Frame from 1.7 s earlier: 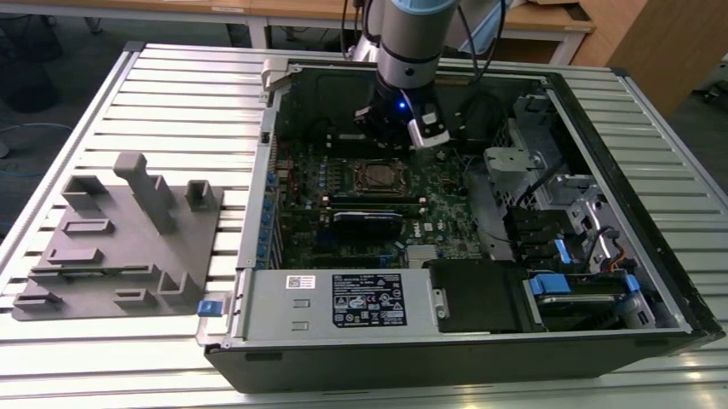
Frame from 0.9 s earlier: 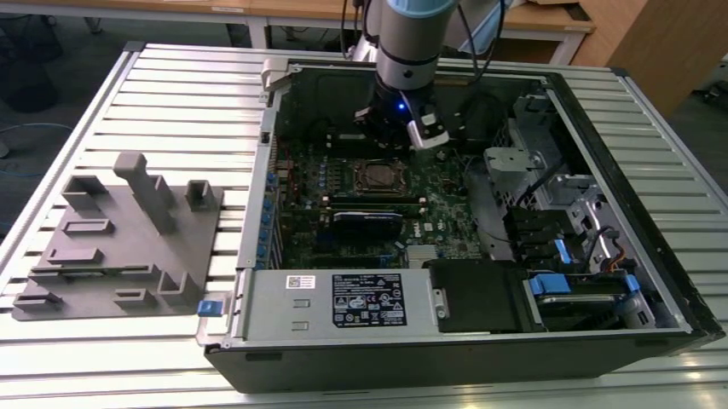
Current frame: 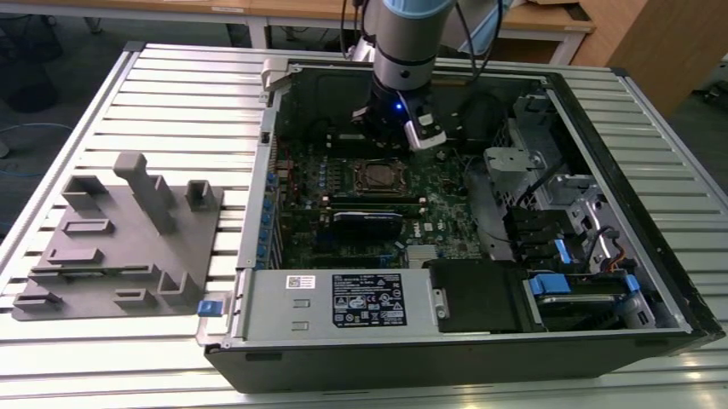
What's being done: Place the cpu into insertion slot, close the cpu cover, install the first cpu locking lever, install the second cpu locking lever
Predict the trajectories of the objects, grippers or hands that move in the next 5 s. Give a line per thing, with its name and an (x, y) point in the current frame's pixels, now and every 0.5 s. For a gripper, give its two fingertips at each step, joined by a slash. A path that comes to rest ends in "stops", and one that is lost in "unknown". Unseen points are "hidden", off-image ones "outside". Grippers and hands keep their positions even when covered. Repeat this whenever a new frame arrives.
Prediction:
gripper: (387, 159)/(387, 159) (387, 158)/(387, 158) (387, 158)/(387, 158) (387, 154)/(387, 154) (388, 148)/(388, 148) (388, 146)/(388, 146) (389, 145)/(389, 145) stops

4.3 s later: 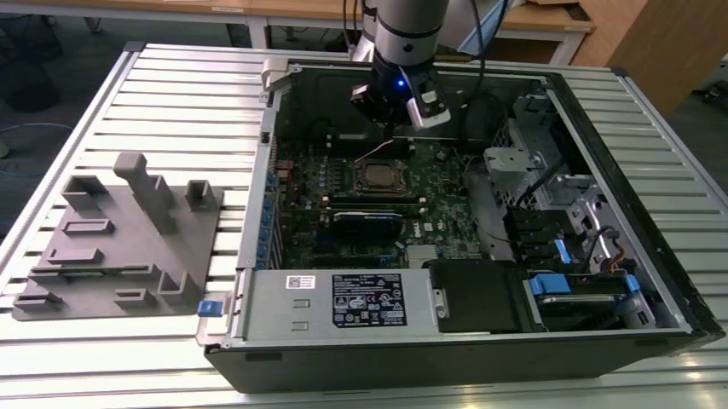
gripper: (389, 141)/(388, 141) (389, 139)/(388, 139) (386, 141)/(386, 141) (385, 143)/(384, 143) (384, 149)/(384, 149) (383, 152)/(383, 152) stops

